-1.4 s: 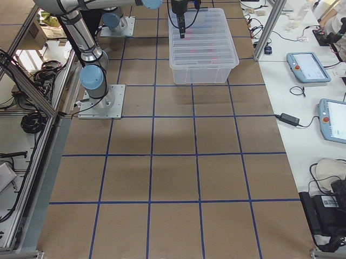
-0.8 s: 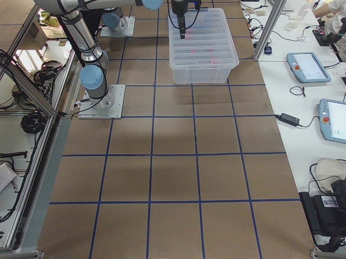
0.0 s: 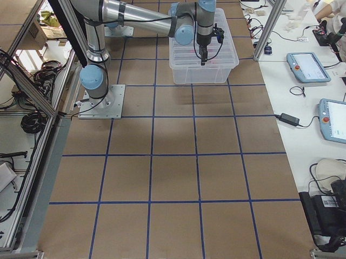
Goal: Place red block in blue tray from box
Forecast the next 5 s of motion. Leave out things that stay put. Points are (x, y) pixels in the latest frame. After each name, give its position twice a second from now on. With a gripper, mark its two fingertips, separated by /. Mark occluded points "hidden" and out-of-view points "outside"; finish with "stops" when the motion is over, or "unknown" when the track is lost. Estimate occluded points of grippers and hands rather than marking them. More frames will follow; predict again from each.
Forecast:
clear plastic box lid: (200, 36) (200, 37) (200, 38) (201, 40) (202, 47) (203, 53) (203, 58) (203, 62) stops
robot's left gripper: outside outside outside outside outside outside outside (189, 4)/(187, 10) (189, 13)/(186, 20) (189, 19)/(186, 25) (188, 24)/(185, 30)
robot's right gripper: (201, 54)/(203, 65) (204, 59)/(206, 70) (205, 64)/(207, 74) (206, 69)/(209, 80) (208, 78)/(210, 90) (208, 86)/(210, 99) (208, 93)/(209, 106) (207, 97)/(208, 111) (210, 94)/(212, 108) (209, 64)/(211, 78) (199, 37)/(199, 49)

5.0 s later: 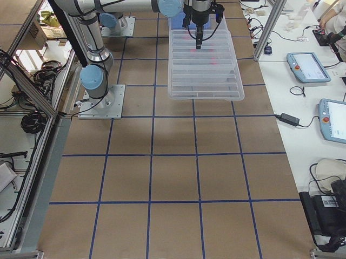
robot's left gripper: (188, 24)/(185, 30) (188, 28)/(185, 34) (187, 31)/(184, 37) (186, 34)/(183, 39) (185, 36)/(183, 39) (187, 35)/(186, 36) (191, 23)/(190, 24) (194, 3)/(193, 5) outside outside (188, 8)/(188, 10)
robot's right gripper: (199, 37)/(199, 49) (190, 34)/(188, 45) (189, 34)/(188, 45) (189, 33)/(188, 45) (190, 34)/(189, 45) (191, 33)/(189, 45) (196, 39)/(196, 50) (201, 65)/(203, 78) (203, 95)/(207, 110) (204, 107)/(208, 122) (205, 102)/(208, 117)

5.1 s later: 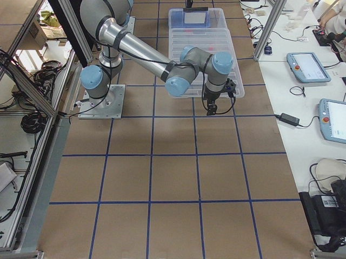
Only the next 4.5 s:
clear plastic box lid: (203, 60) (203, 54) (203, 48) (201, 40) (200, 36) stops
robot's left gripper: (188, 10)/(188, 12) (187, 14)/(187, 16) (186, 15)/(186, 17) (187, 14)/(187, 17) (189, 5)/(190, 11) outside outside outside outside outside
robot's right gripper: (205, 100)/(208, 114) (207, 92)/(210, 106) (208, 83)/(211, 96) (208, 70)/(209, 82) (209, 67)/(211, 78) (210, 54)/(212, 66) (196, 33)/(198, 44) (186, 27)/(187, 39) stops

